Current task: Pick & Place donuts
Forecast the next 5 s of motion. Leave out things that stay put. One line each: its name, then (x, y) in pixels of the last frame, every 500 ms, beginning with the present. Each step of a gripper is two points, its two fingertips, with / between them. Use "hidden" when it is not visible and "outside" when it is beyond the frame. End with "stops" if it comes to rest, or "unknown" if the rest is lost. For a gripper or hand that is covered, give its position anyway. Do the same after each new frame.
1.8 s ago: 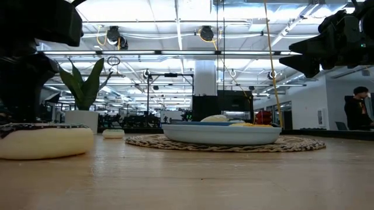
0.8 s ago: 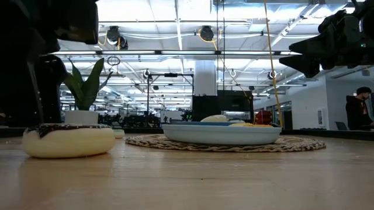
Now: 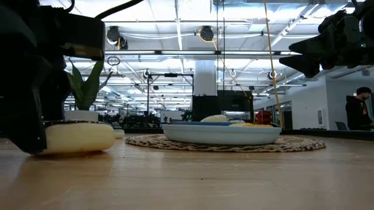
chocolate frosted donut: (70, 138) (70, 141) (77, 140) (77, 139) (76, 139) (87, 116) (98, 91) (111, 88) (92, 122) (84, 135) (70, 132)
robot's left gripper: (60, 146)/(38, 153) (59, 138)/(44, 137) (60, 137)/(49, 134) (62, 136)/(49, 134) (62, 135)/(55, 134) (68, 134)/(64, 133) (89, 81)/(88, 73) (112, 71)/(113, 66) (93, 102)/(94, 100) (69, 139)/(68, 137) (68, 136)/(61, 128)

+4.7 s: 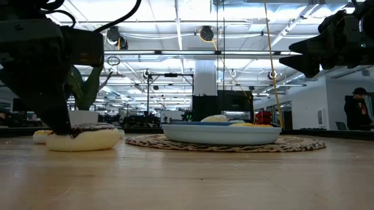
chocolate frosted donut: (83, 137) (61, 128) (38, 119) (14, 127) hidden hidden hidden hidden hidden hidden hidden
robot's left gripper: (68, 139)/(66, 135) (51, 141)/(49, 140) (52, 141)/(51, 138) (73, 126)/(64, 100) outside outside outside outside outside outside outside

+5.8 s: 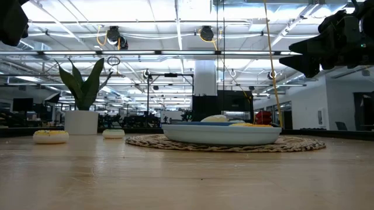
chocolate frosted donut: hidden hidden (57, 127) (128, 110) (174, 93) (191, 91) (196, 111) (194, 122) stops
robot's left gripper: outside outside (52, 124)/(50, 124) (130, 108)/(129, 109) (176, 91)/(176, 92) (191, 90)/(191, 91) (200, 112)/(200, 113) (198, 119)/(198, 121) (191, 100)/(191, 109) (128, 97)/(126, 101) (98, 129)/(89, 134)

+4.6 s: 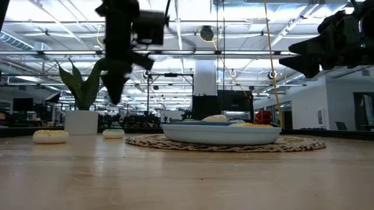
green frosted donut: (113, 134) (113, 134) (114, 134) (114, 133) (114, 131) (114, 132) (115, 134) (115, 134) (115, 134) (116, 133) (126, 126)
robot's left gripper: (117, 104)/(114, 108) (99, 128)/(90, 134) (114, 131)/(105, 136) (113, 136)/(105, 141) (117, 138)/(109, 143) (120, 132)/(114, 137) (122, 133)/(116, 137) (118, 134)/(112, 137) (116, 139)/(110, 142) stops

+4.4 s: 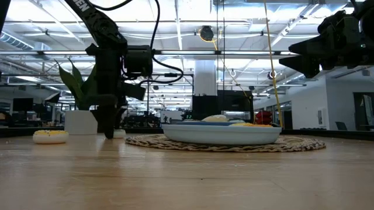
green frosted donut: (115, 134) (125, 127) (134, 119) (149, 114) (181, 116) (200, 118) (198, 126) stops
robot's left gripper: (117, 139)/(111, 143) (116, 139)/(111, 143) (119, 140)/(117, 141) (153, 114)/(152, 114) (191, 113)/(190, 114) (200, 126)/(199, 127) (200, 127)/(198, 128) (177, 111)/(171, 113) (93, 117)/(79, 120) (48, 124)/(35, 130) (45, 133)/(27, 139)

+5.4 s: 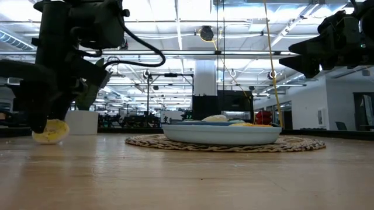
yellow sprinkled donut: (51, 132) (50, 135) (50, 137) (50, 137) (51, 137) (53, 136) (106, 101) (186, 85) (198, 120) (196, 128) (196, 128)
robot's left gripper: (51, 130)/(35, 134) (50, 130)/(32, 133) (58, 130)/(42, 134) (59, 130)/(45, 135) (56, 138)/(42, 144) (56, 141)/(45, 144) (113, 112)/(106, 108) (191, 90)/(189, 89) (201, 127)/(198, 129) (197, 124)/(193, 127) (159, 41)/(142, 30)

